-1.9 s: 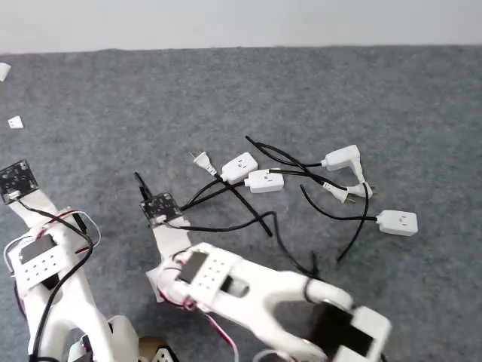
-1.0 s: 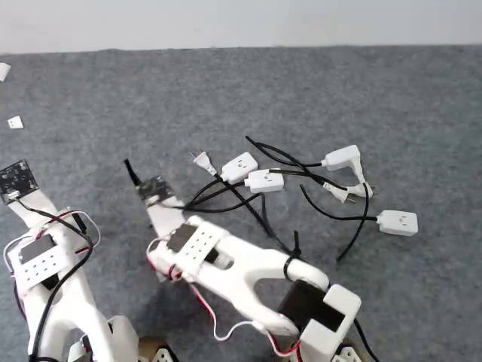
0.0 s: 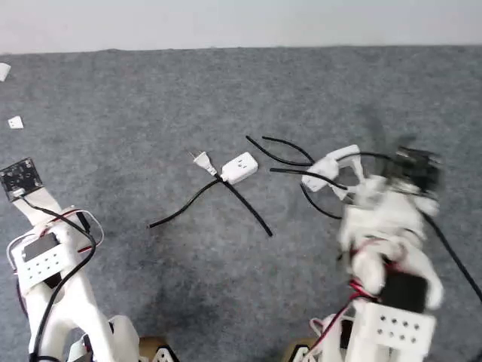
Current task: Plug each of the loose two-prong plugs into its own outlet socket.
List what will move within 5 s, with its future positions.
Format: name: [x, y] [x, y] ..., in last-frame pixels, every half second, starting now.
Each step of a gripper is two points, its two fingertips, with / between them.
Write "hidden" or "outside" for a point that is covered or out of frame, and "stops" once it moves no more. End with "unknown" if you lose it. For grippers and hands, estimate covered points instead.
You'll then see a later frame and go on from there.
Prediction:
white socket with black cord: [339, 167] [343, 176] [346, 183] stops
white two-outlet socket with black cord: [374, 217] [374, 217] [374, 217] [374, 217] [373, 218] [372, 220] [372, 222] [371, 222] [371, 222] [370, 222] [366, 227]
right gripper: [369, 181]/[378, 183] outside outside outside [398, 217]/[412, 230] [396, 213]/[411, 227] [395, 214]/[412, 227] [396, 214]/[413, 227] [398, 214]/[412, 229] [396, 212]/[410, 228] [387, 210]/[404, 223]

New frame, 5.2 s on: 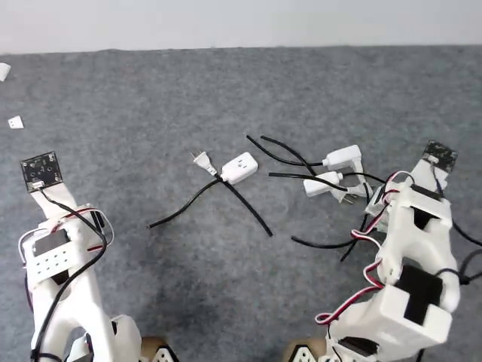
white two-outlet socket with black cord: [363, 231] [362, 237] [341, 247] [320, 256] [299, 266] [302, 265] [304, 265] [307, 265] [310, 265] [313, 265] [306, 265]
right gripper: [382, 209]/[401, 220] [382, 209]/[401, 220] [349, 217]/[369, 223] [317, 226]/[337, 226] [285, 235]/[305, 228] [290, 235]/[310, 230] [294, 235]/[315, 232] [300, 236]/[320, 234] [306, 236]/[326, 235] [311, 237]/[331, 237] [296, 241]/[316, 237]

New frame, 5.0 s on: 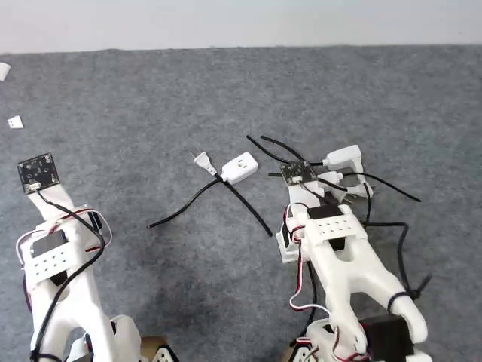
white two-outlet socket with black cord: [306, 265] [298, 267] [293, 268] [301, 268] [302, 268] [300, 268] [288, 271] [276, 284] [272, 296] [286, 285] [293, 279]
white two-prong plug with black cord: [227, 188] [227, 188] [227, 188] [227, 188] [227, 188] [227, 188] [224, 189] [212, 194] [209, 197] stops
right gripper: [296, 241]/[316, 237] [288, 243]/[309, 237] [280, 246]/[300, 238] [290, 242]/[310, 236] [291, 241]/[311, 236] [288, 241]/[308, 235] [274, 243]/[294, 236] [256, 256]/[274, 245] [248, 271]/[265, 258] [270, 258]/[289, 249] [281, 252]/[301, 244]

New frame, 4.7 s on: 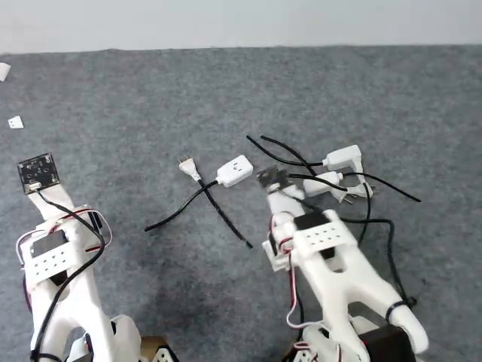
white two-outlet socket with black cord: [291, 281] [293, 277] [295, 273] [296, 271] [296, 271] [282, 272] [268, 273] stops
right gripper: [279, 253]/[299, 246] [282, 250]/[303, 243] [285, 247]/[307, 240] [292, 245]/[316, 239] [300, 244]/[322, 240] [292, 246]/[312, 241] [285, 249]/[304, 243] [280, 243]/[299, 235] [252, 233]/[269, 223] [231, 225]/[246, 213] [229, 219]/[241, 210]

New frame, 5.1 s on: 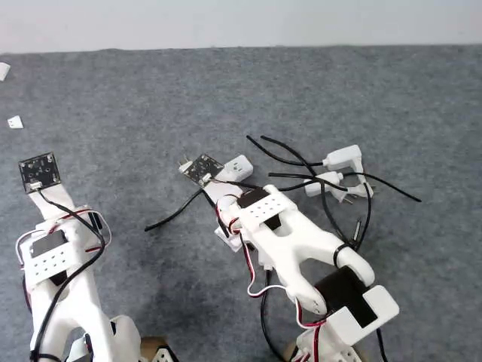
white two-prong plug with black cord: [209, 197] [224, 220] [264, 282] [264, 282] [264, 282] [264, 282] [264, 283] [264, 284] [264, 284] [264, 284] [264, 279]
white socket with black cord: [212, 186] [211, 195] [221, 206] stops
right gripper: [229, 218]/[240, 210] [231, 225]/[239, 219] [267, 190]/[277, 183] [250, 229]/[263, 220] [253, 261]/[269, 250] [266, 282]/[282, 271] [265, 291]/[281, 280] [261, 293]/[276, 281] [261, 293]/[272, 284] [264, 291]/[272, 284] [268, 289]/[275, 282]

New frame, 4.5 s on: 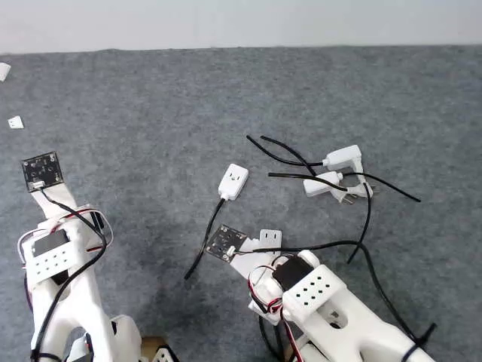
white two-prong plug with black cord: [264, 284] [264, 279] [265, 274] [266, 269] [294, 252] [328, 246] [354, 252] [361, 271] stops
right gripper: [264, 291]/[272, 284] [268, 289]/[275, 282] [271, 286]/[278, 280] [274, 284]/[282, 278] [303, 265]/[310, 259] [334, 252]/[342, 246] [352, 224]/[366, 220] [354, 207]/[371, 210] [344, 236]/[361, 243] [338, 249]/[355, 255] [337, 247]/[355, 253]

